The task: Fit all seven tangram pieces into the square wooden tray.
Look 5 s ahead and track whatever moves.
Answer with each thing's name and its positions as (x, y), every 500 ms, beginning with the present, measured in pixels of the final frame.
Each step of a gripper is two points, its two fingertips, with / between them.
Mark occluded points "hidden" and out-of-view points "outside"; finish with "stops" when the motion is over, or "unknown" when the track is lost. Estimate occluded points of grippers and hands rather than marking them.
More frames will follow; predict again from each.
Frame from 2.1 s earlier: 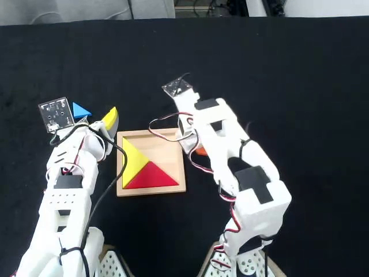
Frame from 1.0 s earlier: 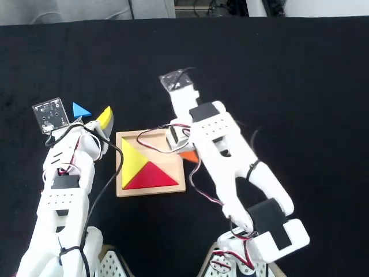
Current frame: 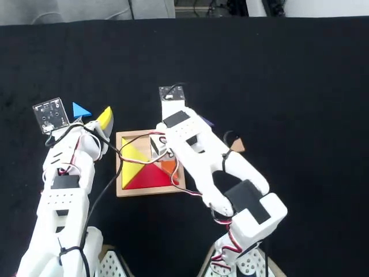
orange parallelogram: (170, 166) (170, 165) (171, 163) (172, 163) (172, 164) (173, 164) (174, 164) stops
left gripper: (81, 117)/(110, 107) (81, 117)/(110, 107) (81, 117)/(110, 107) (81, 117)/(110, 107) (81, 117)/(110, 107) (81, 116)/(109, 106) (81, 114)/(108, 104) (81, 114)/(108, 104) (81, 114)/(108, 104) (79, 114)/(106, 104) (71, 111)/(98, 101)
right gripper: (163, 163)/(177, 162) (164, 162)/(177, 160) (165, 160)/(178, 157) (165, 160)/(178, 156) (165, 159)/(179, 154) (165, 159)/(179, 153) (165, 158)/(181, 152) (167, 158)/(183, 151) (166, 160)/(182, 152) (165, 161)/(179, 152) (182, 155)/(196, 148)

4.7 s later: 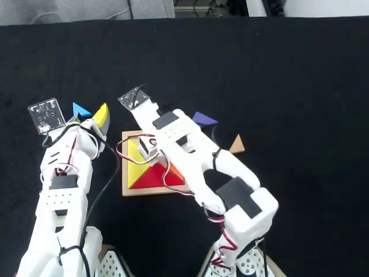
purple triangle: (201, 122) hidden hidden hidden (201, 122) (201, 122) (201, 123) (202, 136) (203, 142) stops
left gripper: (78, 114)/(105, 103) (66, 109)/(93, 99) (77, 111)/(103, 102) (89, 112)/(113, 106) (96, 114)/(119, 109) (97, 117)/(117, 110) (99, 121)/(115, 112) (99, 122)/(114, 113) (99, 122)/(114, 113) (98, 121)/(113, 112) (92, 120)/(106, 112)
right gripper: (165, 161)/(179, 151) (193, 151)/(208, 145) (210, 145)/(223, 142) (226, 140)/(238, 138) (233, 133)/(243, 133) (226, 127)/(234, 126) (219, 120)/(225, 119) (217, 129)/(223, 128) (220, 132)/(227, 129) (216, 147)/(224, 135) (211, 151)/(216, 134)

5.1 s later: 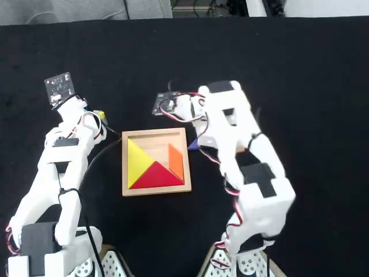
right gripper: (209, 151)/(214, 133) (206, 152)/(210, 134) (206, 151)/(209, 134) (205, 151)/(208, 134) (205, 150)/(207, 134) (204, 150)/(206, 134) (204, 147)/(206, 131) (203, 147)/(206, 131) (202, 147)/(204, 132) (202, 144)/(205, 129) (202, 143)/(204, 128)

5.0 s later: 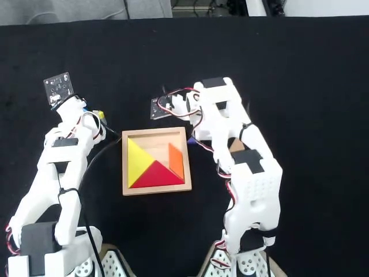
purple triangle: (202, 137) (191, 133) (180, 128) (180, 136) (179, 137) (179, 138) (179, 138) hidden hidden hidden hidden
right gripper: (202, 144)/(205, 128) (189, 139)/(195, 125) (176, 133)/(186, 122) (175, 141)/(186, 130) (174, 141)/(186, 131) (174, 142)/(186, 131) (172, 147)/(183, 137) (169, 150)/(178, 142) (167, 153)/(174, 146) (166, 156)/(173, 149) (165, 155)/(172, 149)

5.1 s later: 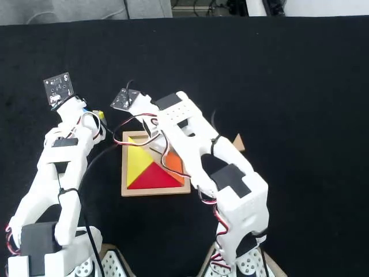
orange parallelogram: (174, 164) (175, 166) (176, 167) (176, 167) (175, 169) (174, 171) (173, 173) stops
purple triangle: hidden (179, 138) (179, 138) (179, 138) (177, 141) (176, 143) (174, 146) (172, 149) stops
right gripper: (165, 155)/(172, 148) (170, 153)/(176, 147) (177, 142)/(183, 137) (184, 125)/(190, 121) (173, 131)/(179, 127) (177, 136)/(183, 131) (185, 139)/(191, 135) (181, 143)/(186, 139) (174, 147)/(180, 143) (170, 152)/(176, 147) (166, 156)/(172, 152)

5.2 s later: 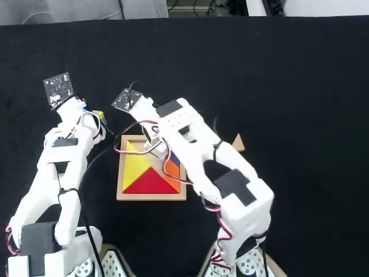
left gripper: (90, 120)/(102, 111) (90, 120)/(102, 111) (90, 120)/(102, 111) (90, 120)/(102, 111) (90, 120)/(102, 111) (90, 120)/(102, 111) (89, 131)/(98, 125) (85, 146)/(92, 145) (89, 152)/(94, 152) (101, 151)/(106, 152) (104, 146)/(109, 146)
right gripper: (165, 158)/(171, 154) (163, 155)/(169, 151) (168, 156)/(174, 151) (167, 161)/(172, 157) (165, 162)/(171, 157) (162, 160)/(168, 155) (179, 152)/(185, 148) (201, 151)/(207, 147) (206, 150)/(211, 147) (192, 153)/(198, 149) (185, 143)/(191, 139)

